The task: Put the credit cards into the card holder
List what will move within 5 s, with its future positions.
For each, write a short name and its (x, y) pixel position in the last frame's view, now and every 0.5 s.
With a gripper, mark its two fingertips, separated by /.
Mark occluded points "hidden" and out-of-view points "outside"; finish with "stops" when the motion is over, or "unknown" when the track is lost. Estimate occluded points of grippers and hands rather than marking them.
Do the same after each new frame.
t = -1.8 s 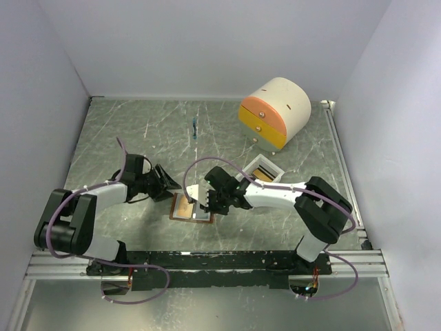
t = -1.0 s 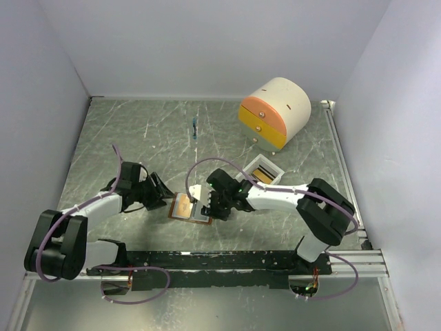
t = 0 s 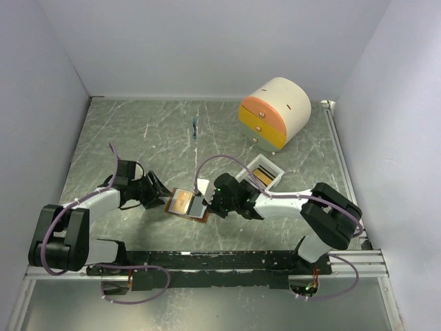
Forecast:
brown leather card holder: (187, 205) (189, 201) (190, 199) (192, 197) (194, 198) (196, 200) (197, 201) (202, 203) (206, 204) (209, 202) (213, 202)
robot's left gripper: (163, 202)/(172, 194) (166, 203)/(174, 194) (168, 201)/(176, 193) (174, 198)/(180, 190) (184, 204)/(186, 194) (181, 195)/(186, 187) (175, 201)/(184, 193) (187, 208)/(194, 200) (199, 212)/(202, 204) (204, 211)/(206, 205) (206, 209)/(207, 204)
robot's right gripper: (208, 210)/(209, 209) (209, 207)/(210, 206) (209, 205)/(209, 204) (206, 202)/(206, 202) (203, 201)/(203, 200) (202, 201)/(202, 200) (203, 202)/(204, 201) (203, 202)/(203, 201) (206, 205)/(206, 204) (206, 204)/(211, 197) (213, 205)/(219, 201)

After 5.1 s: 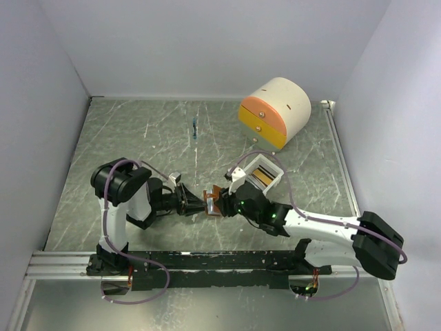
brown leather card holder: (214, 201) (214, 200) (209, 199) (203, 197) (195, 193) stops
robot's left gripper: (206, 209)/(207, 205) (207, 207)/(207, 207) (204, 203)/(204, 203) (190, 196)/(190, 196) (181, 194)/(181, 194) (180, 195)/(180, 195) (180, 195)/(180, 195) (180, 195)/(182, 195) (193, 193)/(198, 193) (199, 189)/(204, 189) (182, 163)/(183, 163)
robot's right gripper: (215, 202)/(221, 199) (223, 195)/(229, 193) (224, 192)/(229, 191) (215, 197)/(222, 196) (209, 192)/(217, 191) (199, 188)/(207, 186) (202, 187)/(207, 185) (206, 187)/(206, 187) (210, 187)/(211, 187) stops

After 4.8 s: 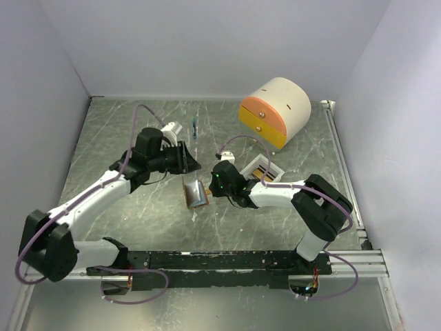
robot's left gripper: (195, 167)/(200, 167) (176, 189)/(176, 188) (191, 192)/(192, 192) (196, 196)/(197, 195) stops

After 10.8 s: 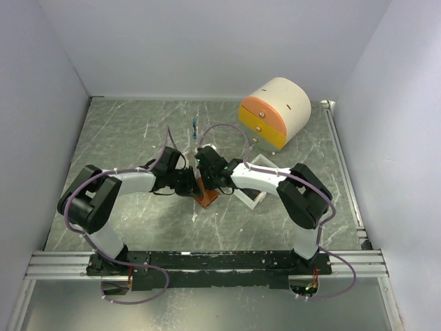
brown leather card holder: (205, 192) (197, 197) (192, 201) stops
robot's left gripper: (201, 195)/(202, 195) (181, 191)/(186, 190) (180, 200)/(184, 199) (182, 199)/(186, 198) (182, 199)/(186, 199) (183, 200)/(186, 199) (183, 200)/(187, 199) (183, 200)/(187, 199) (182, 193)/(188, 192) (165, 157)/(183, 157) (151, 157)/(171, 161)
robot's right gripper: (204, 188)/(206, 188) (199, 192)/(201, 192) (194, 200)/(196, 199) (199, 199)/(200, 198) (197, 199)/(198, 199) (195, 199)/(197, 199) (195, 198)/(197, 198) (195, 199)/(197, 199) (196, 195)/(199, 194) (200, 172)/(224, 169) (227, 169)/(251, 167)

